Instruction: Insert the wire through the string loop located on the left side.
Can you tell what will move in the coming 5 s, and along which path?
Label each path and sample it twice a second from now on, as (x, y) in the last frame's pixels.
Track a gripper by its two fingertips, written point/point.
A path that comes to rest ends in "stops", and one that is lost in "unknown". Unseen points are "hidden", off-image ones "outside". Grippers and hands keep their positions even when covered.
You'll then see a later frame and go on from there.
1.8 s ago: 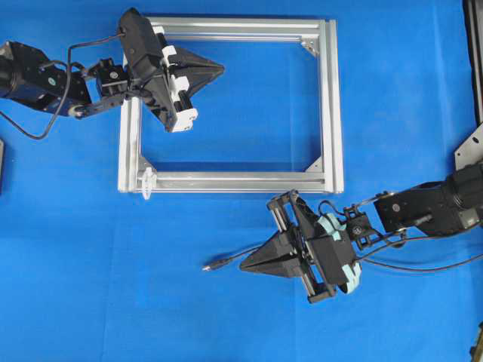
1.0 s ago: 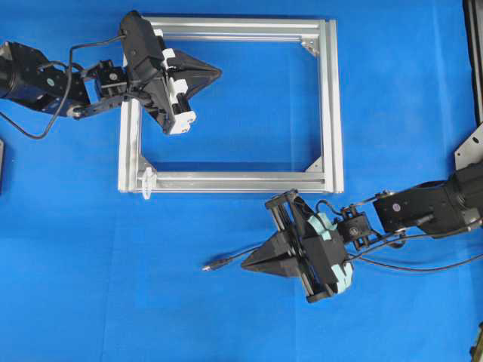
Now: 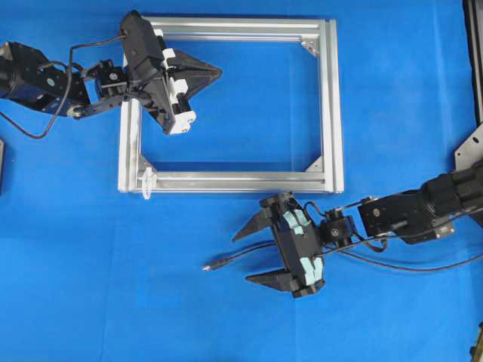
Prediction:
robot's left gripper: (215, 75)/(216, 78) (215, 75)/(216, 78) (215, 75)/(216, 78) (215, 75)/(216, 78) (215, 76)/(216, 78) (215, 75)/(216, 78) (215, 75)/(216, 78) (209, 77)/(211, 80) (204, 99)/(205, 102) (159, 123)/(159, 126) (149, 133)/(149, 137)
robot's right gripper: (247, 286)/(234, 241) (245, 283)/(234, 243) (239, 263)/(239, 262) (239, 261)/(239, 261) (241, 266)/(238, 256) (243, 279)/(234, 244) (243, 279)/(234, 244) (246, 263)/(238, 224) (254, 248)/(245, 208) (265, 221)/(260, 181) (270, 200)/(268, 162)

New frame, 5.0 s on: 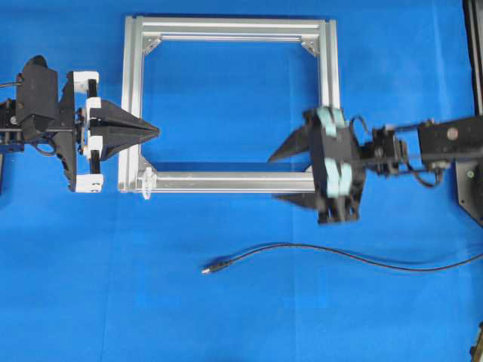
robot's left gripper: (149, 134)/(149, 137) (151, 153)/(151, 157) stops
robot's right gripper: (270, 197)/(268, 158) (300, 147)/(305, 111) (327, 143)/(331, 106) (321, 141)/(326, 105) stops

